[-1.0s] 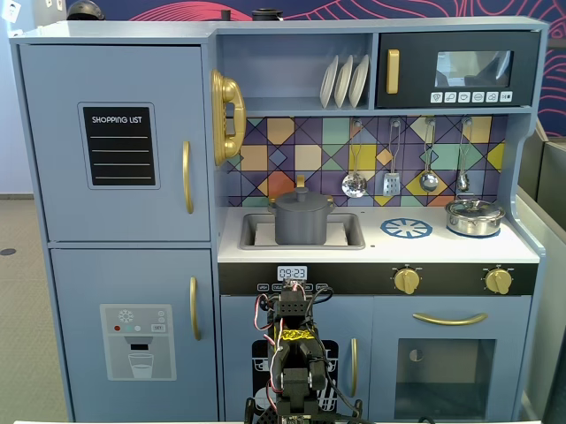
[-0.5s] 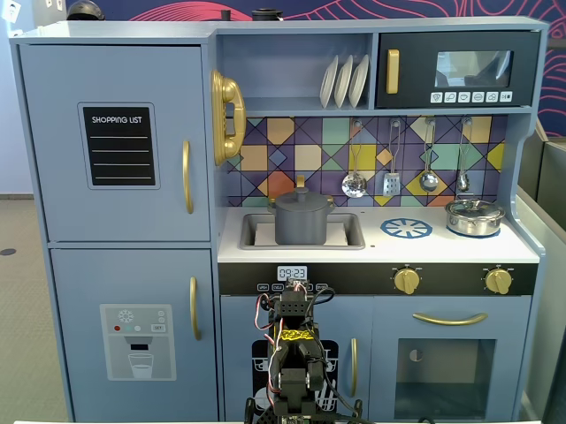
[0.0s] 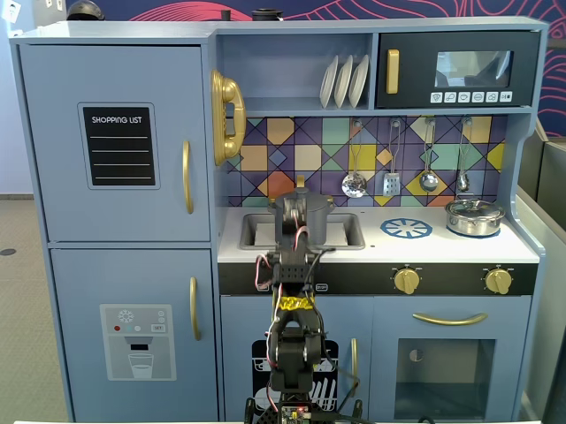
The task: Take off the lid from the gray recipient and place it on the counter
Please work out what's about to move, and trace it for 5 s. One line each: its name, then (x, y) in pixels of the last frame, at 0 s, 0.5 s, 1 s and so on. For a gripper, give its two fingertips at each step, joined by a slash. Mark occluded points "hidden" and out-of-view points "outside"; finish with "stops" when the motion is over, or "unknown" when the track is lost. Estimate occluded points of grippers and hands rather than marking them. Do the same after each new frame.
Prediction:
gray pot lid: (302, 201) (302, 201) (302, 201) (302, 201) (302, 201) (302, 201) (304, 194) (336, 189) (382, 208) (398, 225) (399, 233)
black robot gripper: (291, 235)/(298, 235) (292, 203)/(299, 203) (295, 194)/(308, 194) (296, 193)/(315, 191) (296, 193)/(314, 191) (296, 193)/(309, 191) (298, 185)/(308, 185) (331, 180)/(341, 181) (376, 198)/(386, 200) (393, 215)/(403, 217) (394, 222)/(404, 225)

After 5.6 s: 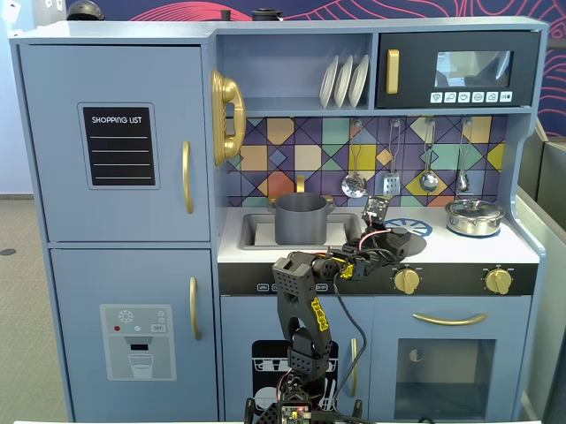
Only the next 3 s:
black robot gripper: (395, 231)/(405, 234) (395, 233)/(415, 235) (390, 221)/(413, 218) (333, 209)/(346, 209) (292, 269)/(299, 269) (290, 305)/(297, 305) (291, 310)/(297, 310)

